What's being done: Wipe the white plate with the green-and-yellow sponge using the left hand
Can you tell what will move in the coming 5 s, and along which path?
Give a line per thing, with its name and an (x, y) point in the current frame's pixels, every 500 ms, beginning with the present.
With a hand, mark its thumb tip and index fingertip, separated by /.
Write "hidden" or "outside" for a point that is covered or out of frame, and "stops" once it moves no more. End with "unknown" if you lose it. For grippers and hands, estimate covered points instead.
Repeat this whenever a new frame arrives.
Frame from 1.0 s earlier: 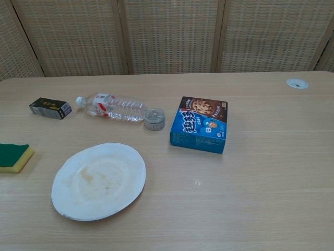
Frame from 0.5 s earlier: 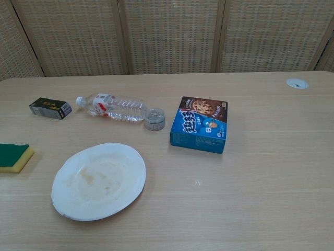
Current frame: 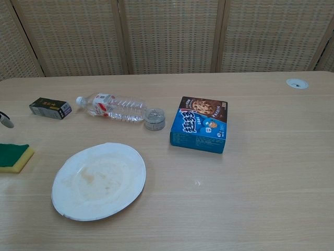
green-and-yellow sponge: (9, 158) (9, 158) (4, 154) (14, 141) (83, 131) (93, 159) (93, 170) (91, 164) (86, 165) (86, 168) (87, 161)
left robot hand: (0, 166)/(13, 127) (11, 176)/(37, 143) (9, 165)/(22, 142) (25, 151)/(33, 127) (88, 136)/(96, 106) (100, 163)/(108, 137) (101, 175)/(109, 151) (99, 167)/(107, 143) (95, 169)/(101, 145) (96, 173)/(103, 149) (96, 165)/(102, 141)

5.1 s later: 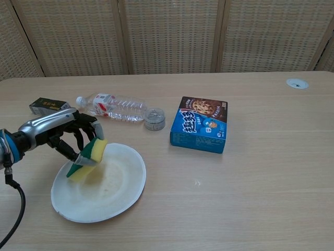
green-and-yellow sponge: (88, 159) (96, 160) (97, 171) (98, 165) (104, 157) (110, 168) (107, 166) (96, 163) (96, 166) (84, 141) (36, 125)
white paper plate: (98, 183) (98, 183) (98, 184) (98, 183) (100, 182) (100, 182) (99, 183) (100, 180) (101, 183) (105, 182) (105, 182)
left robot hand: (95, 164)/(102, 139) (105, 164)/(111, 138) (107, 177)/(113, 152) (109, 170)/(114, 145) (114, 163)/(120, 138) (120, 175)/(126, 150) (118, 172)/(124, 148) (106, 170)/(112, 146) (107, 174)/(114, 150) (94, 148)/(101, 123) (43, 138)/(56, 111)

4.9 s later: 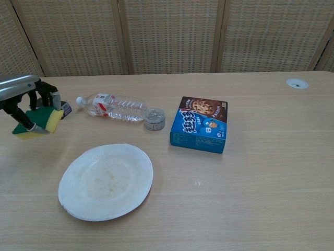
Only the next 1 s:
green-and-yellow sponge: (38, 122) (28, 136) (41, 134)
left robot hand: (49, 133)/(59, 110) (18, 158)/(45, 117) (0, 123)/(13, 83)

